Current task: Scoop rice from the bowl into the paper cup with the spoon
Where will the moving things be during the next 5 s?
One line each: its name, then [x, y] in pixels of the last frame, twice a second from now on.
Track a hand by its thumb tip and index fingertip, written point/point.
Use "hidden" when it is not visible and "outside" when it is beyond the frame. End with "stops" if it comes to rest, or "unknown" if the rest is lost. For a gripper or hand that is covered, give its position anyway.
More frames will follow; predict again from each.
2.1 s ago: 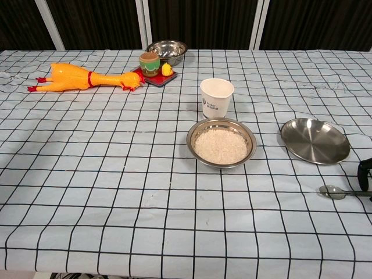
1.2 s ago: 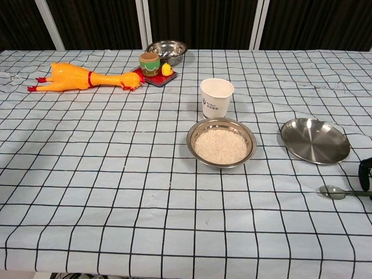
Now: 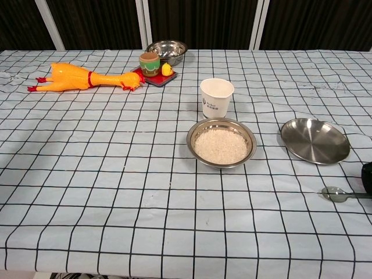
translucent gray plastic spoon: [356, 195] [354, 191] [344, 167] [311, 127] [262, 94] [242, 106] [234, 120] [238, 115] [242, 123] [245, 135] [255, 139]
right robot hand: [371, 200]/[370, 192] [371, 196]/[368, 188] [362, 171]/[358, 162] [331, 128]/[327, 120] [284, 90]/[279, 83] [256, 103]/[250, 96] [245, 116]/[239, 109] [249, 112]/[243, 105] [252, 120]/[246, 113] [257, 133]/[252, 126] [268, 139]/[262, 131]

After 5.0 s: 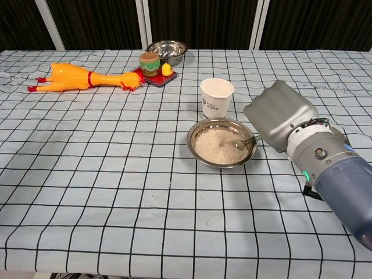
translucent gray plastic spoon: [255, 139] [254, 143] [252, 141] [248, 139] [243, 133] [238, 123] [235, 98] [239, 75] [248, 73] [244, 76] [235, 76]
right robot hand: [268, 139]/[262, 131] [272, 144]/[267, 135] [270, 143]/[264, 134] [267, 141]/[262, 132] [262, 135]/[259, 126] [258, 125]/[254, 116] [256, 100]/[252, 92] [259, 76]/[256, 68] [267, 73]/[263, 65] [262, 73]/[257, 66] [248, 71]/[242, 65]

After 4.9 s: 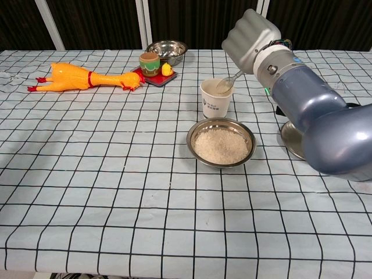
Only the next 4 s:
translucent gray plastic spoon: [238, 76] [223, 77] [225, 69] [242, 57] [308, 64] [345, 112] [339, 139] [335, 139] [333, 139]
right robot hand: [251, 71]/[245, 65] [234, 71]/[228, 66] [236, 64]/[230, 58] [258, 52]/[252, 45] [333, 58]/[328, 49] [369, 109]/[366, 101] [361, 142]/[355, 130] [363, 144]/[345, 117] outside

